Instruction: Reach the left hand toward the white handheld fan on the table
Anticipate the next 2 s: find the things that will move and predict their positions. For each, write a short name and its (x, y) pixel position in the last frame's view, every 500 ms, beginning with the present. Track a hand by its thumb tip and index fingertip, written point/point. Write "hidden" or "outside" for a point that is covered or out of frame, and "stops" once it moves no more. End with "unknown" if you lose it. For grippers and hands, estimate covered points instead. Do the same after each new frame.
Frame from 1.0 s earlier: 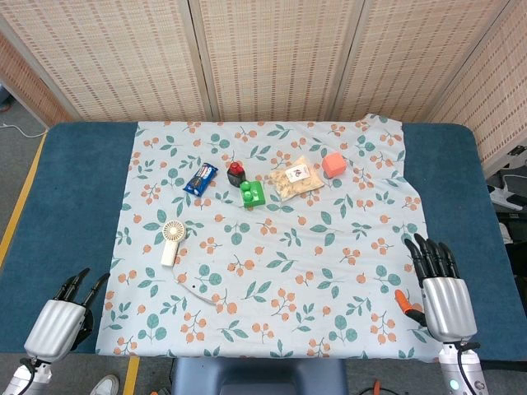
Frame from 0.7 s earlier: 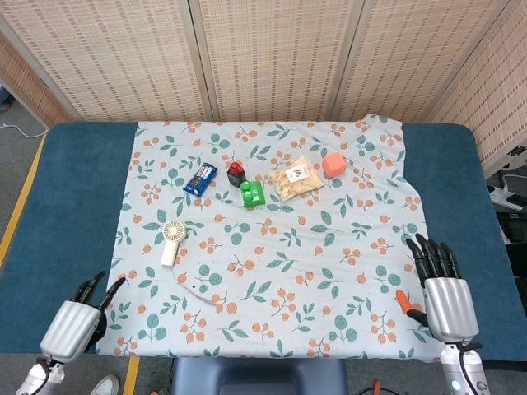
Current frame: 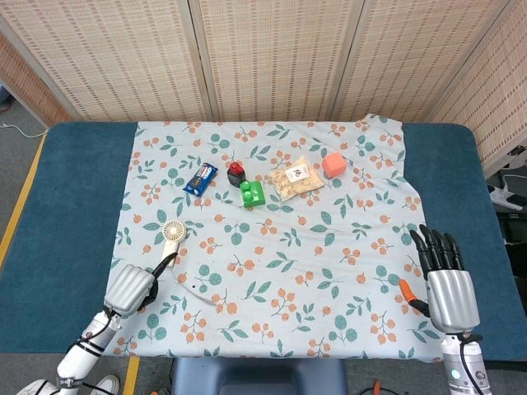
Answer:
left robot hand: (152, 291)/(176, 253) (155, 276)/(176, 242) (150, 276)/(170, 242) stops

